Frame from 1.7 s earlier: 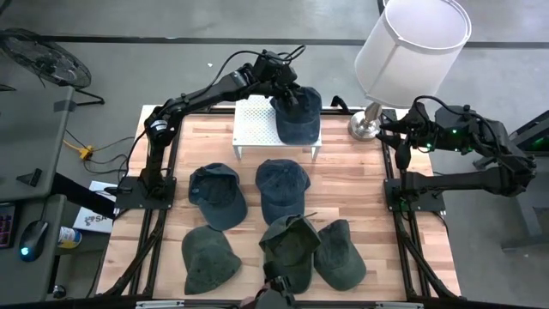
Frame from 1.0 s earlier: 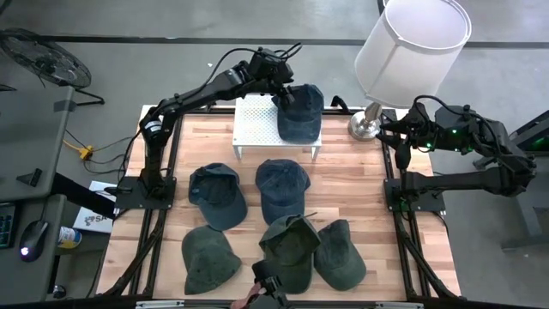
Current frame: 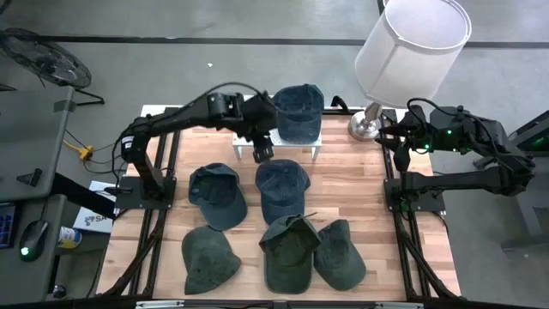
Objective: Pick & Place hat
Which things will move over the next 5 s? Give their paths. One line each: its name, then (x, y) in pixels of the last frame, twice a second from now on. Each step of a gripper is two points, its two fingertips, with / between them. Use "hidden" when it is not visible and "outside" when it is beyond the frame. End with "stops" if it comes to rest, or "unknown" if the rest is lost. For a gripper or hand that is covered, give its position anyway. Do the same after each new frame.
dark green cap: (339, 256) (339, 256) (339, 256) (339, 256) (339, 256) (339, 256) (339, 256) (339, 256) (338, 256) (342, 252) (354, 233)
robot's left gripper: (270, 136)/(273, 145) (261, 153)/(264, 163) (251, 165)/(253, 175) (237, 169)/(239, 179) (239, 176)/(240, 185) (241, 177)/(242, 187) (241, 178)/(242, 188) (241, 178)/(242, 187) (242, 178)/(242, 187) (252, 174)/(252, 183) (256, 170)/(257, 180)
robot's right gripper: (373, 140)/(377, 132) (374, 147)/(376, 140) (365, 165)/(368, 159) (352, 196)/(355, 189) (354, 225)/(359, 218) (343, 250)/(355, 240) (336, 259)/(350, 248) (335, 254)/(347, 246) (341, 249)/(342, 249) (347, 243)/(347, 243) (363, 224)/(363, 223)

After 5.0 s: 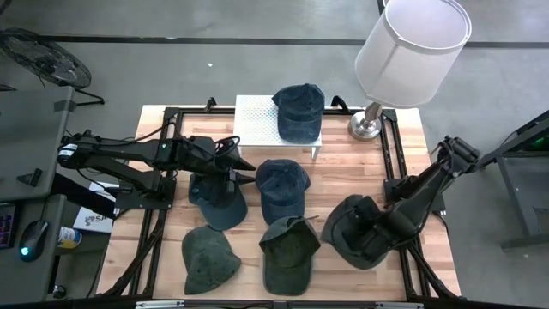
dark green cap: (354, 232) (349, 220) (343, 209) (338, 200) (324, 189) (306, 180) (301, 175) (299, 170) (296, 166) (293, 169) (291, 173)
robot's left gripper: (256, 170)/(257, 180) (257, 158)/(260, 167) (260, 153)/(263, 162) (260, 151)/(263, 159) (262, 149)/(265, 157) (280, 148)/(283, 155) (281, 139)/(285, 153) (282, 133)/(293, 147) (286, 134)/(297, 147) (288, 140)/(298, 152) (288, 147)/(292, 151)
robot's right gripper: (364, 223)/(364, 223) (361, 209)/(361, 209) (356, 201)/(356, 201) (351, 191)/(351, 191) (337, 178)/(337, 178) (318, 172)/(318, 172) (313, 169)/(313, 169) (313, 157)/(313, 157) (310, 158)/(310, 158) (306, 161)/(306, 161) (304, 165)/(304, 165)

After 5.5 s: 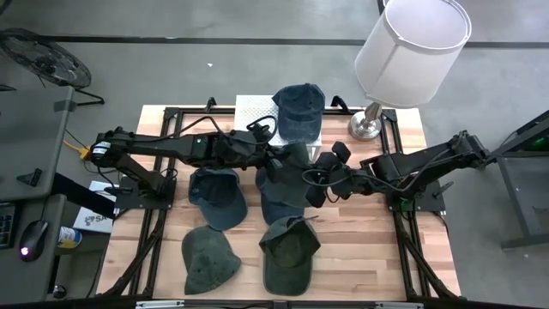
dark green cap: (288, 175) (292, 175) (272, 172) (248, 154) (242, 134) (247, 123) (250, 123) (251, 116) (251, 112) stops
robot's left gripper: (289, 152)/(290, 153) (289, 154)/(289, 155) (278, 150)/(278, 151) (259, 139)/(259, 140) (243, 115)/(243, 116) (246, 107)/(245, 107) (251, 102)/(251, 103) (252, 90)/(252, 91) (253, 84)/(253, 85) (255, 82)/(255, 83) (261, 93)/(261, 94)
robot's right gripper: (304, 168)/(305, 167) (313, 170)/(315, 166) (339, 164)/(342, 157) (342, 163)/(345, 155) (342, 154)/(347, 148) (343, 151)/(347, 145) (340, 151)/(345, 144) (335, 154)/(340, 148) stops

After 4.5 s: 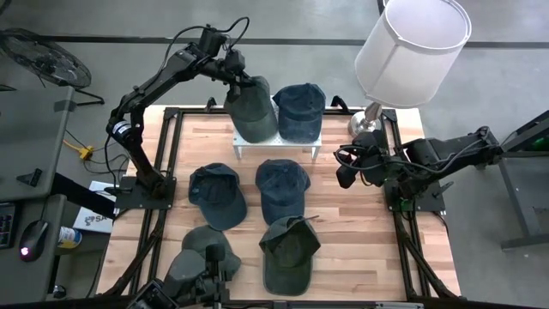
robot's left gripper: (255, 82)/(255, 83) (261, 93)/(261, 94) (263, 92)/(263, 94) (261, 84)/(261, 94) (258, 81)/(259, 93) (252, 72)/(254, 84) (254, 76)/(257, 89) (273, 111)/(277, 124) (272, 151)/(278, 164) (271, 179)/(277, 194) (262, 215)/(266, 231)
robot's right gripper: (334, 152)/(340, 147) (334, 154)/(340, 148) (334, 155)/(340, 149) (334, 157)/(340, 151) (335, 158)/(340, 152) (335, 158)/(340, 152) (335, 161)/(339, 154) (334, 175)/(338, 168) (334, 197)/(337, 189) (332, 223)/(336, 216) (319, 260)/(325, 255)

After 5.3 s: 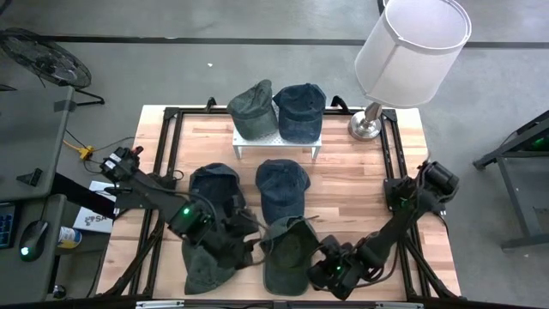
dark green cap: (289, 256) (289, 256) (289, 256) (288, 257) (299, 255) (326, 255) (370, 258) (397, 257) (353, 232) (323, 211) (317, 204)
robot's left gripper: (258, 223)/(261, 240) (255, 226)/(259, 242) (255, 226)/(259, 242) (255, 225)/(259, 241) (259, 227)/(264, 244) (278, 220)/(280, 240) (307, 204)/(305, 225) (309, 180)/(301, 203) (312, 166)/(306, 187) (303, 171)/(295, 188) (292, 171)/(283, 186)
robot's right gripper: (314, 269)/(320, 265) (308, 270)/(313, 266) (306, 264)/(310, 261) (309, 258)/(310, 258) (323, 253)/(323, 253) (345, 242)/(345, 242) (392, 251)/(392, 251) (386, 229)/(386, 229) (355, 202)/(355, 201) (341, 195)/(341, 195) (339, 188)/(339, 188)

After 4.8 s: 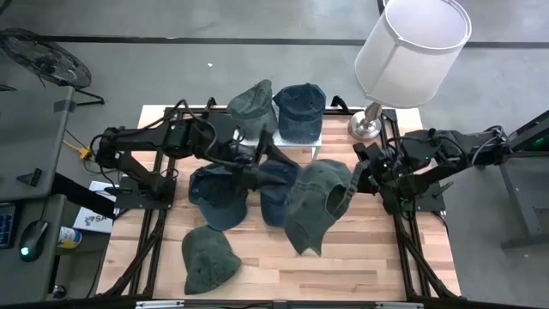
dark green cap: (319, 204) (313, 205) (308, 206) (307, 207) (308, 207) (310, 208) (296, 191) (292, 171) (287, 150) (296, 145) (298, 162)
robot's left gripper: (296, 167)/(287, 184) (292, 172)/(283, 185) (291, 180)/(281, 192) (290, 189)/(280, 200) (293, 187)/(290, 191) (292, 189)/(291, 190) (293, 181)/(292, 182) (293, 152)/(293, 154) (283, 125)/(284, 127) (281, 120)/(282, 121) (286, 141)/(287, 142)
robot's right gripper: (339, 190)/(339, 189) (338, 186)/(338, 186) (329, 191)/(329, 191) (328, 191)/(328, 190) (329, 192)/(329, 191) (331, 194)/(330, 193) (352, 179)/(350, 174) (365, 168)/(364, 162) (366, 162)/(367, 157) (367, 161)/(368, 155) (369, 159)/(370, 153)

